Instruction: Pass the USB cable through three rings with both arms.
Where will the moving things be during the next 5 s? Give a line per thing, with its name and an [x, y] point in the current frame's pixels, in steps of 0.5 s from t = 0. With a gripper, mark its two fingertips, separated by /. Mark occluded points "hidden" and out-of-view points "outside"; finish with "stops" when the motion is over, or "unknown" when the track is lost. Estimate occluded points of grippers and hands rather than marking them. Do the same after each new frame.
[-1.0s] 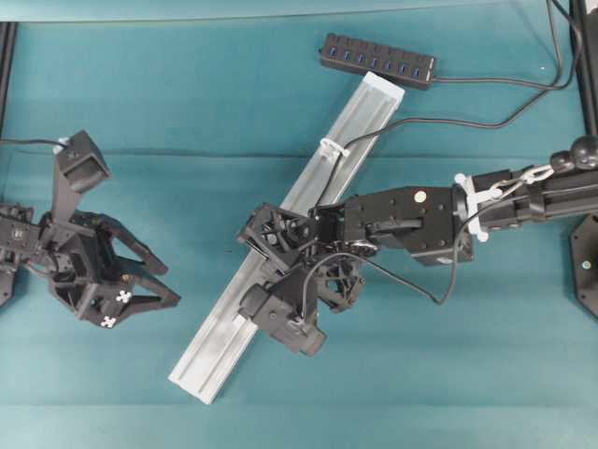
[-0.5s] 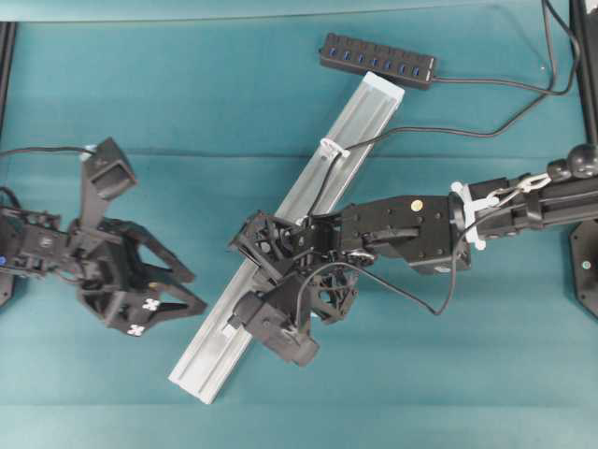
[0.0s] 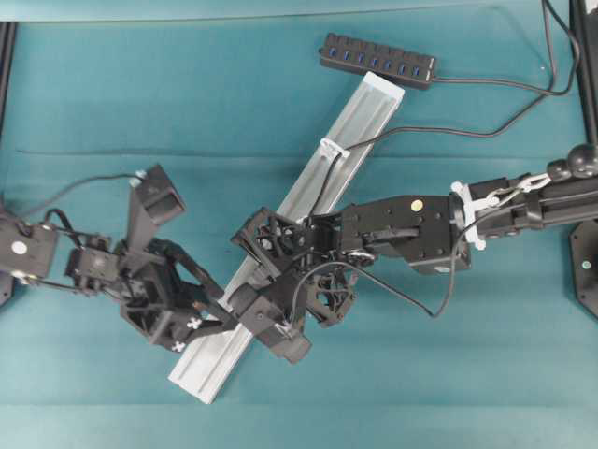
black USB cable: [432, 130] [432, 130] [431, 130] [430, 131] [429, 132] [423, 133] [412, 134] [403, 137] [396, 137] stops
robot's left gripper: [224, 288]/[241, 324] [227, 295]/[246, 333] [239, 301]/[256, 334] [247, 315]/[249, 320] [245, 314]/[248, 320] [232, 321]/[235, 325] [222, 332]/[223, 337] [206, 327]/[207, 332] [199, 324]/[200, 328] stops
robot's right gripper: [261, 291]/[255, 285] [261, 291]/[255, 285] [261, 290]/[254, 284] [261, 290]/[255, 284] [261, 293]/[254, 285] [278, 302]/[244, 253] [293, 274]/[272, 218] [293, 235]/[290, 173] [297, 229]/[300, 168] [293, 229]/[299, 168] [292, 231]/[298, 171]

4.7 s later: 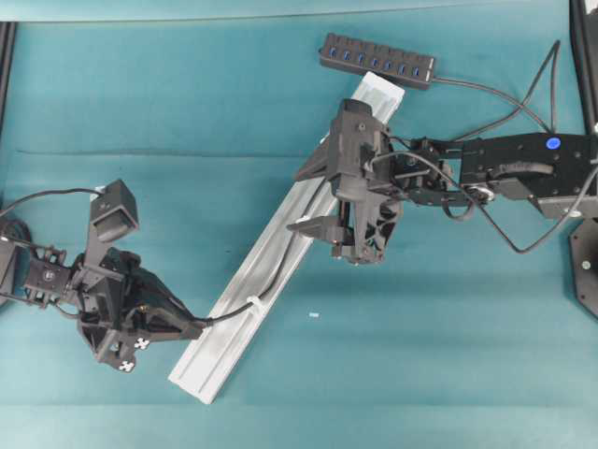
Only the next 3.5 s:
robot's left gripper: [199, 323]/[200, 328] [202, 309]/[205, 345] [206, 298]/[205, 349] [183, 200]/[174, 269] [118, 164]/[111, 234] [85, 143]/[75, 215] [76, 140]/[65, 213] [70, 136]/[58, 211]
robot's right gripper: [292, 230]/[299, 170] [291, 234]/[297, 174] [292, 228]/[303, 169] [334, 209]/[344, 143] [452, 199]/[453, 125] [511, 207]/[507, 133] [521, 201]/[518, 128] [521, 198]/[519, 126]

